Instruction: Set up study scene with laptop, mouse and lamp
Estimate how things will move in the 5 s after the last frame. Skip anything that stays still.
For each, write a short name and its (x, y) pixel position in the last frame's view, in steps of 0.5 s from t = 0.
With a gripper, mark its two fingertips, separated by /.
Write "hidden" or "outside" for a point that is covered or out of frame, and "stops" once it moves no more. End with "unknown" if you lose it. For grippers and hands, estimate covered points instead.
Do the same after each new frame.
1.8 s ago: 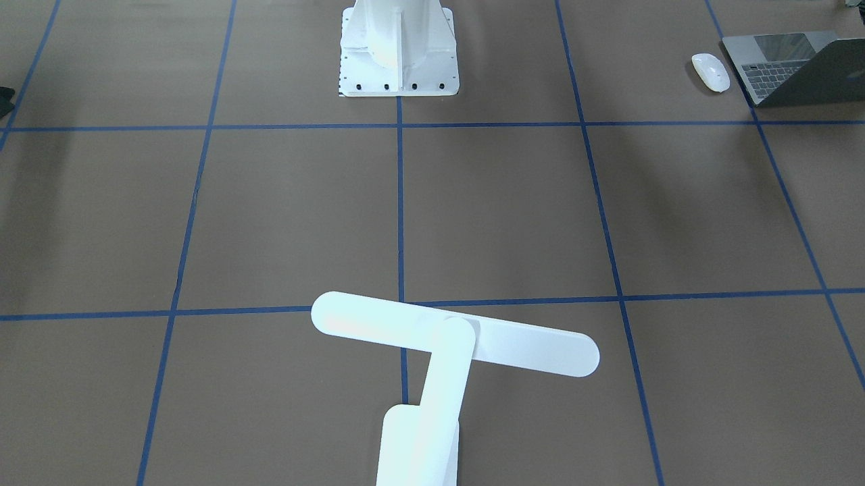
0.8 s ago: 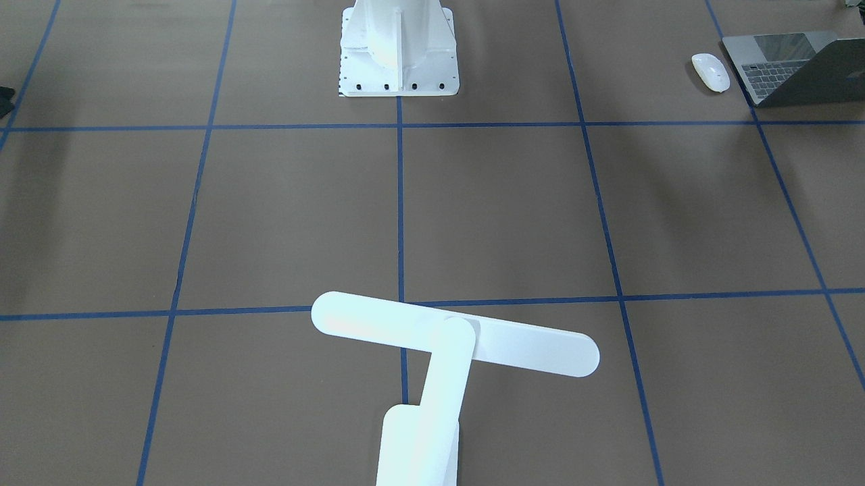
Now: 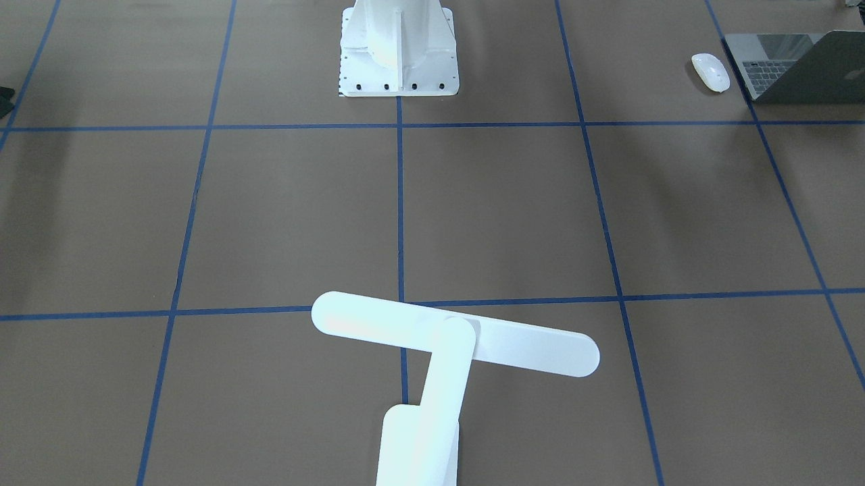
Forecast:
grey open laptop: (806, 68) (820, 103) (833, 139) (799, 165) (648, 167) (536, 180) (483, 210) (431, 241) (401, 262) (404, 269) (407, 276)
robot's left gripper: outside outside outside outside (730, 145)/(731, 148) (506, 146)/(507, 149) (418, 201)/(418, 204) (399, 247)/(399, 250) (402, 273)/(402, 276) (407, 286)/(407, 289) (409, 291)/(409, 293)

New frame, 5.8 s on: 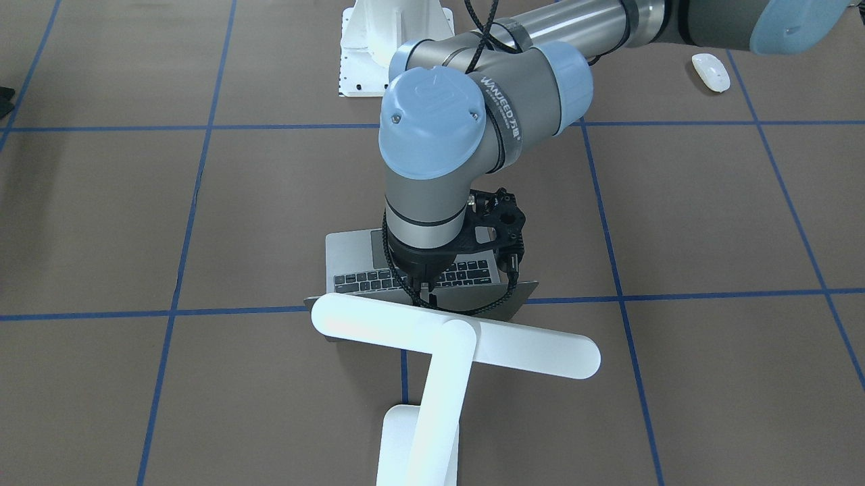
robot's left gripper: (420, 295)/(420, 298) (424, 272)/(423, 303) (483, 195)/(475, 241) (574, 127)/(552, 159) (665, 100)/(623, 117) (726, 89)/(676, 97) (727, 80)/(676, 85) (725, 77)/(674, 81) (725, 76)/(673, 79) stops

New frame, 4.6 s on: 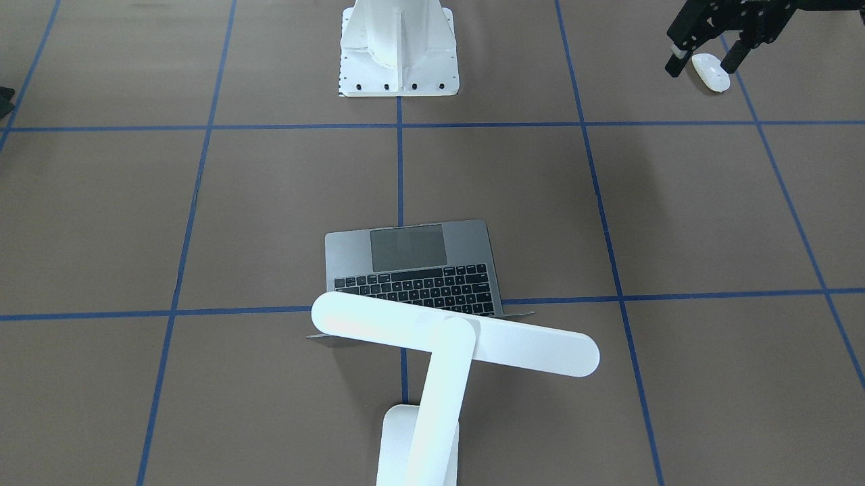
robot's left gripper: (723, 72)/(671, 75) (722, 72)/(670, 73) (721, 70)/(669, 71) (721, 65)/(669, 65) (719, 58)/(668, 58) stops

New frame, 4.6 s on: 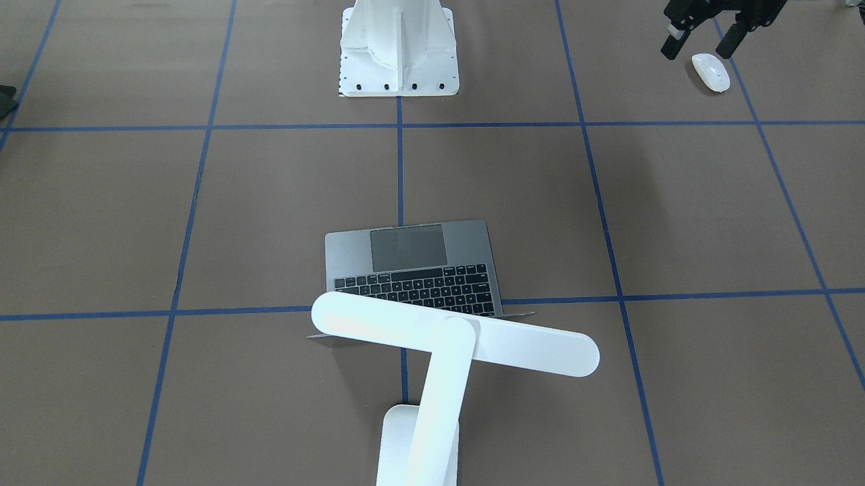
black mouse pad: (5, 101) (6, 120) (6, 138) (19, 157) (62, 176) (104, 197) (139, 226) (174, 252) (206, 266) (227, 265) (236, 266)
robot's left gripper: (719, 57)/(668, 58) (719, 57)/(668, 58) (720, 59)/(669, 61) (718, 61)/(670, 66) (719, 67)/(672, 75) (721, 69)/(675, 78) (721, 68)/(675, 77) (722, 65)/(675, 73) (723, 61)/(676, 68) (723, 58)/(677, 64) (724, 55)/(677, 60)
robot's right gripper: outside outside outside outside (16, 168)/(16, 168) (93, 202)/(92, 202) (145, 237)/(144, 238) (180, 267)/(180, 268) (219, 281)/(219, 281) (245, 277)/(244, 277) (255, 276)/(255, 276)

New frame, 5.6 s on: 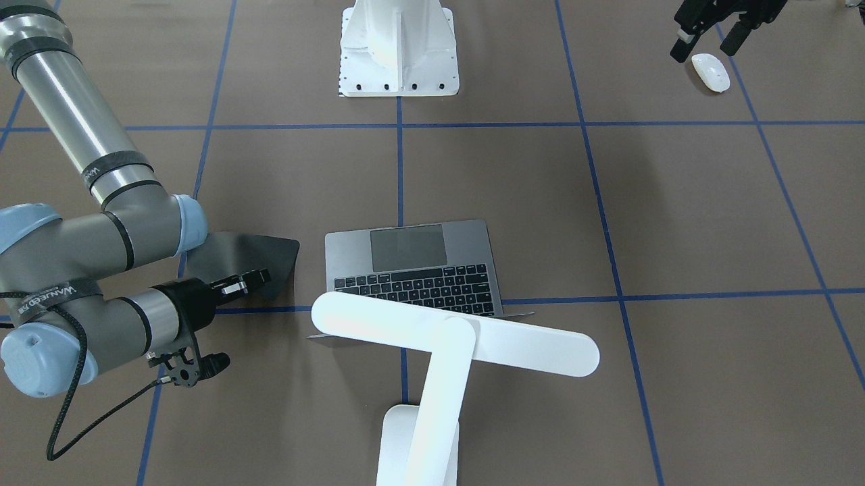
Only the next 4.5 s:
robot's left gripper: (724, 54)/(677, 60) (724, 53)/(677, 58) (723, 51)/(677, 56) (723, 49)/(677, 54) (723, 49)/(677, 54) (726, 60)/(678, 66) (757, 64)/(704, 71) (779, 74)/(733, 81) (780, 79)/(741, 86) (750, 72)/(713, 79)
robot's right gripper: (266, 274)/(252, 279) (275, 275)/(248, 285) (262, 286)/(235, 296) (209, 303)/(183, 311) (118, 306)/(87, 314) (21, 295)/outside outside outside stops

